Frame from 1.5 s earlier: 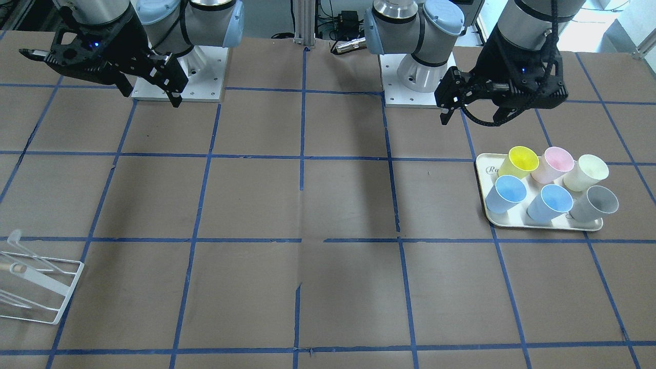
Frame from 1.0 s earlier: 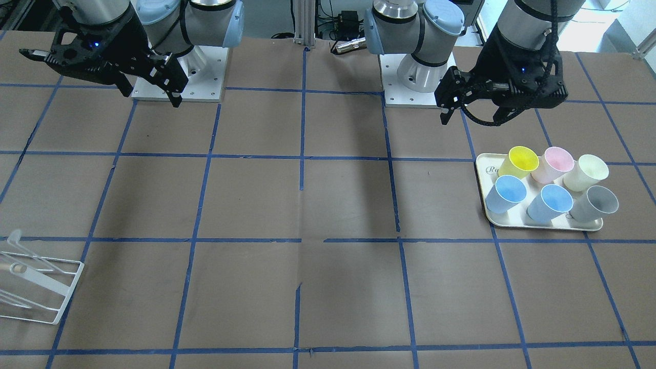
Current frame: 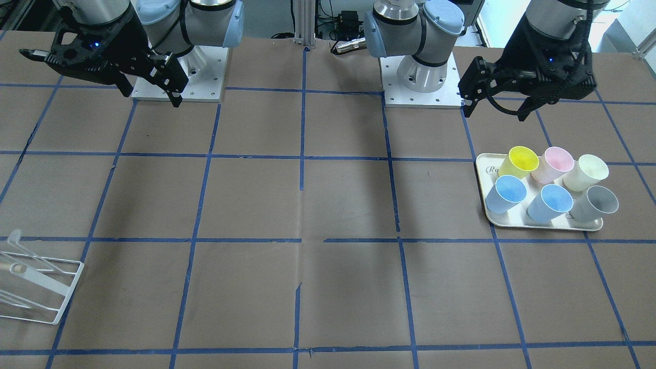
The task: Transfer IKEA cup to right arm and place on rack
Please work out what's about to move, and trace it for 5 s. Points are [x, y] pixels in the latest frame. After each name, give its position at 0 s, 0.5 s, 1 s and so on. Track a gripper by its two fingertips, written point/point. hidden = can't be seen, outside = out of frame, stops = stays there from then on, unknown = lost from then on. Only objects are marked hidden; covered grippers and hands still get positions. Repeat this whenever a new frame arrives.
white plastic cup: [586, 172] [586, 172] [586, 172] [586, 172] [586, 172] [586, 172] [586, 173] [594, 164] [608, 149] [609, 137] [586, 128]
robot's left gripper: [539, 120]/[492, 117] [599, 127]/[558, 121] [618, 134]/[582, 130] [623, 149]/[588, 143] [622, 162]/[590, 156] [621, 170]/[590, 164] [608, 173]/[586, 169] [596, 172]/[596, 172] [613, 162]/[612, 162] [630, 131]/[629, 131] [597, 137]/[596, 136]
robot's right gripper: [176, 104]/[131, 94] [176, 104]/[131, 94] [176, 104]/[131, 94] [176, 104]/[131, 94] [177, 105]/[132, 95] [177, 105]/[132, 95] [178, 107]/[134, 97] [202, 110]/[161, 104] [233, 109]/[203, 108] [237, 109]/[226, 105] [241, 114]/[245, 98]

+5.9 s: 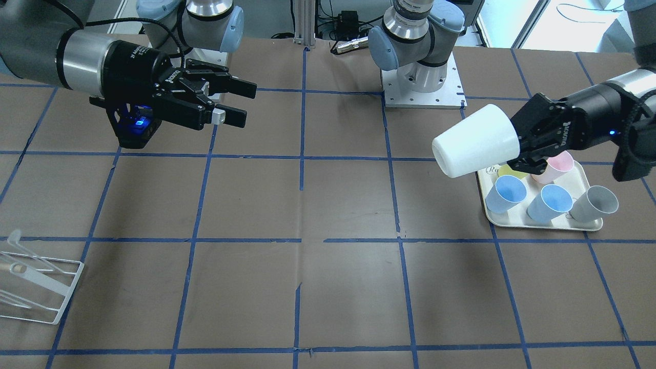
white plastic cup: [477, 140] [419, 124] [361, 108] [343, 102] [337, 99] [333, 96] [333, 96] [333, 96] [333, 96] [330, 98] [320, 102]
robot's left gripper: [477, 160]/[477, 159] [390, 134]/[390, 133] [353, 131]/[353, 129] [337, 122]/[337, 121] [334, 120]/[334, 118] [333, 118]/[333, 116] [332, 117]/[333, 116] [332, 118]/[332, 116] [332, 119]/[332, 116] [336, 135]/[340, 96] [337, 134]/[341, 94]
robot's right gripper: [247, 119]/[256, 92] [272, 108]/[277, 80] [277, 98]/[283, 67] [278, 94]/[285, 60] [279, 118]/[287, 79] [299, 116]/[303, 76] [309, 114]/[310, 71] [324, 122]/[322, 79] [330, 118]/[328, 86] [329, 120]/[327, 87] [316, 126]/[317, 91]

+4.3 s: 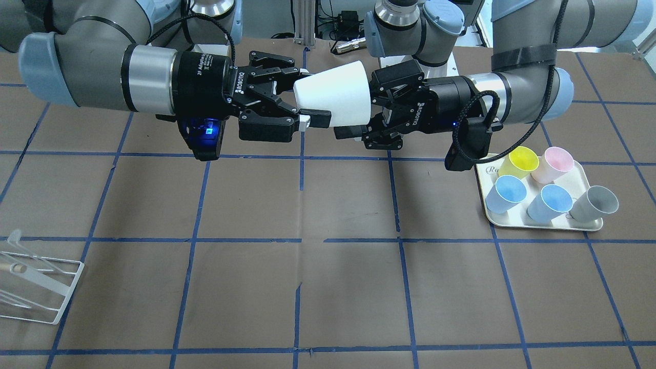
white plastic cup: [333, 96] [324, 101] [310, 104] [281, 115] [239, 137] [224, 153] [215, 167] [204, 179] [175, 186] [95, 199] [39, 219]
robot's left gripper: [334, 130]/[336, 102] [337, 135]/[341, 94] [337, 134]/[341, 94] [337, 135]/[341, 95] [345, 134]/[343, 98] [390, 139]/[368, 111] [474, 155]/[432, 137] [488, 145]/[436, 138] [493, 139]/[441, 138] stops
robot's right gripper: [330, 119]/[328, 86] [322, 126]/[321, 91] [303, 127]/[306, 90] [270, 139]/[280, 100] [231, 160]/[247, 119] [191, 170]/[215, 140] [190, 167]/[209, 152] [209, 183]/[206, 181] [179, 178]/[151, 177] [104, 197]/[69, 189] [20, 233]/outside

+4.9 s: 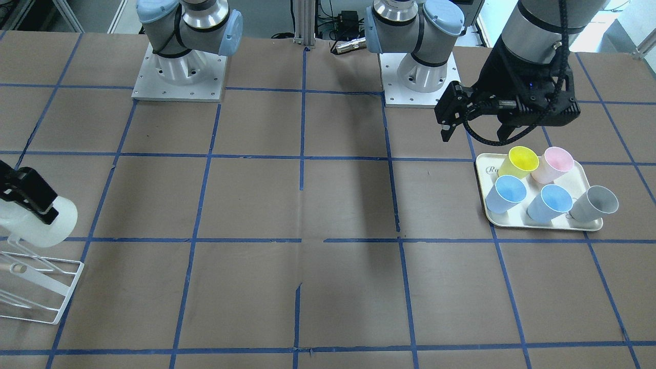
white plastic cup: [39, 219] hidden hidden hidden hidden hidden hidden hidden [4, 302] stops
robot's right gripper: [36, 225]/outside outside outside outside outside outside outside outside outside outside [25, 203]/outside

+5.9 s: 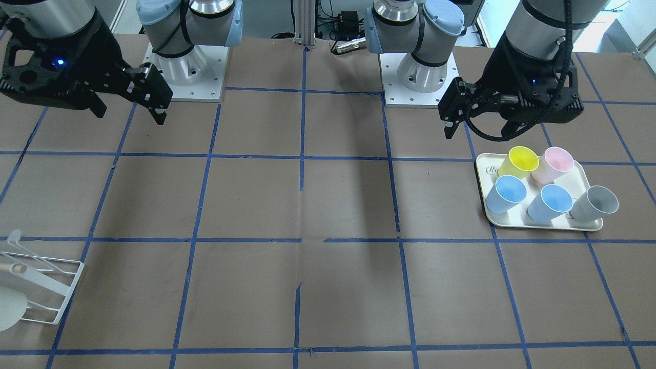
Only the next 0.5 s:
robot's right gripper: [159, 121]/[104, 114] [176, 100]/[125, 94]

